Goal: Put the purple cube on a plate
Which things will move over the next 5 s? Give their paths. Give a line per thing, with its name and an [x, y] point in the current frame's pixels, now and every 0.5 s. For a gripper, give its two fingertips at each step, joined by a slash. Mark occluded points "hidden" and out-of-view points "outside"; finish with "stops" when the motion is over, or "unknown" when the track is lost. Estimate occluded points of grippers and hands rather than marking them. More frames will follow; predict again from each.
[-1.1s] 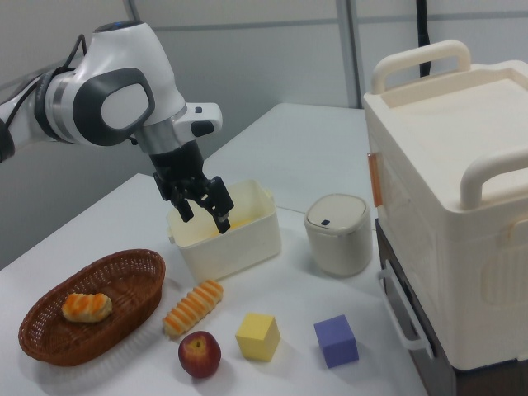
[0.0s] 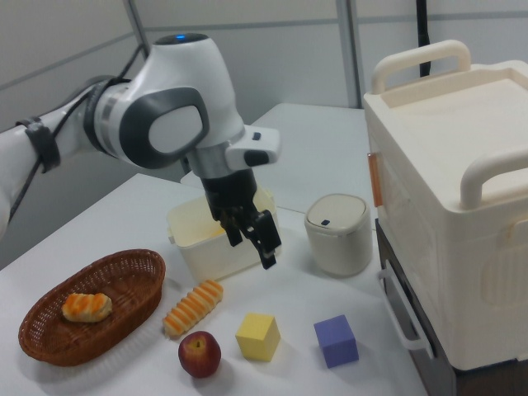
purple cube: [337, 341] [337, 341] [337, 341] [337, 341] [337, 341] [347, 340] [357, 339] [358, 366] [355, 394] hidden hidden
gripper: [270, 266]/[241, 246] [309, 295]/[293, 260] [332, 339]/[323, 301] [328, 351]/[318, 315] [338, 358]/[325, 323] [348, 362]/[337, 342] [366, 359]/[352, 339] [369, 370]/[350, 349] outside outside outside

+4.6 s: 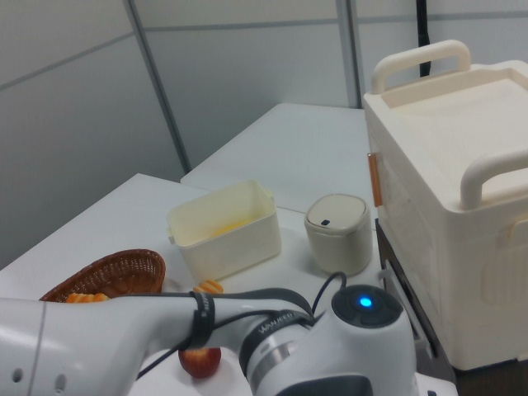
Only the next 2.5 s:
gripper: outside outside outside/[326, 374] [308, 304]/[275, 281] [252, 255]/[219, 242] [240, 247]/[207, 235]

